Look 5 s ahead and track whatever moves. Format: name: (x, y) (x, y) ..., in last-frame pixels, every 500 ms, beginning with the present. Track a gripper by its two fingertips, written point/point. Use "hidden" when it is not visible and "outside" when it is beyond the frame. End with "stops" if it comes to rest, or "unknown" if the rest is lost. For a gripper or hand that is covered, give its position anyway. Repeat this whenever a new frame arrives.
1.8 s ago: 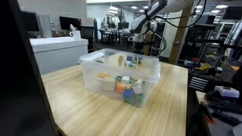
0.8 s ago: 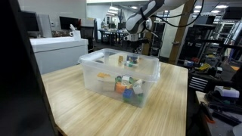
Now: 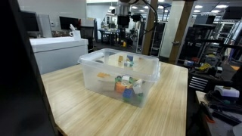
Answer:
small yellow brick: (124, 44) (122, 38) (118, 56) (113, 75) stops
gripper: (122, 44)/(122, 45) (117, 38)/(119, 39) (123, 38)/(129, 39) (129, 36)/(133, 37) (135, 39)/(136, 41) (133, 47)/(132, 50) (130, 53)/(129, 57) (129, 55)/(127, 59) (129, 58)/(127, 62) (126, 57)/(125, 61) (126, 58)/(125, 62)

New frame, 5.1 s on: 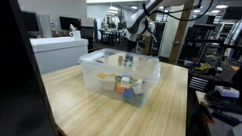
green and white brick assembly: (128, 64) (128, 64) (127, 64) (121, 47) (118, 35) (128, 49) (131, 64) (134, 79) (134, 82) stops
gripper: (126, 59)/(125, 63) (129, 63)/(128, 66) (128, 63)/(127, 66) (121, 47)/(119, 50) (113, 30)/(113, 33) (126, 38)/(130, 42) (127, 28)/(129, 30) (138, 34)/(137, 37) (136, 40)/(137, 44) (136, 44)/(137, 48) (134, 48)/(135, 52)

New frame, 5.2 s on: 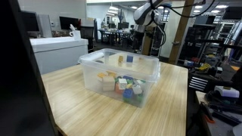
large blue brick: (130, 59) (130, 59) (130, 58) (127, 47) (118, 41) (131, 46) (132, 70) (132, 80) stops
white brick: (123, 84) (123, 84) (123, 84) (123, 84) (123, 84) (123, 84) (119, 90) (117, 92) stops
gripper: (133, 49)/(135, 53) (130, 54)/(132, 58) (129, 57)/(130, 60) (127, 46)/(127, 48) (117, 39)/(120, 42) (127, 43)/(136, 44) (121, 39)/(131, 42) (130, 39)/(132, 43) (141, 47)/(140, 52) (139, 54)/(138, 57) (134, 56)/(134, 59)

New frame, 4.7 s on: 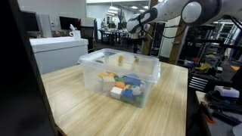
green and orange brick: (137, 60) (136, 60) (136, 60) (135, 60) (133, 60) (130, 56) (128, 50) (129, 43) (138, 70) (141, 80) (141, 81)
gripper: (136, 54)/(136, 58) (132, 57)/(132, 60) (136, 56)/(136, 59) (137, 60)/(137, 63) (134, 60)/(134, 62) (132, 60)/(132, 62) (126, 50)/(127, 51) (128, 43)/(131, 45) (138, 48)/(147, 50) (129, 38)/(141, 42) (123, 35)/(131, 40)

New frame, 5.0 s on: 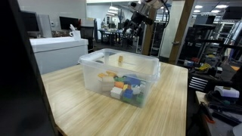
yellow brick: (121, 59) (121, 59) (121, 59) (121, 59) (119, 58) (116, 48) (120, 44) (127, 42) (140, 71) (142, 80) (142, 80)
gripper: (123, 35)/(131, 40) (120, 44)/(126, 50) (119, 51)/(125, 55) (119, 58)/(125, 61) (119, 60)/(121, 62) (116, 49)/(118, 51) (112, 40)/(116, 42) (125, 46)/(131, 47) (145, 60)/(158, 61) (137, 49)/(154, 54) (126, 36)/(133, 42)

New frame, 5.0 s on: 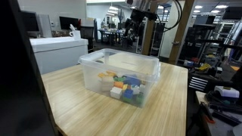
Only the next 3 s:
gripper: (126, 36)/(133, 42) (116, 40)/(117, 46) (121, 39)/(117, 44) (137, 42)/(129, 47) (152, 34)/(143, 39) (150, 33)/(141, 38) (140, 31)/(131, 36)

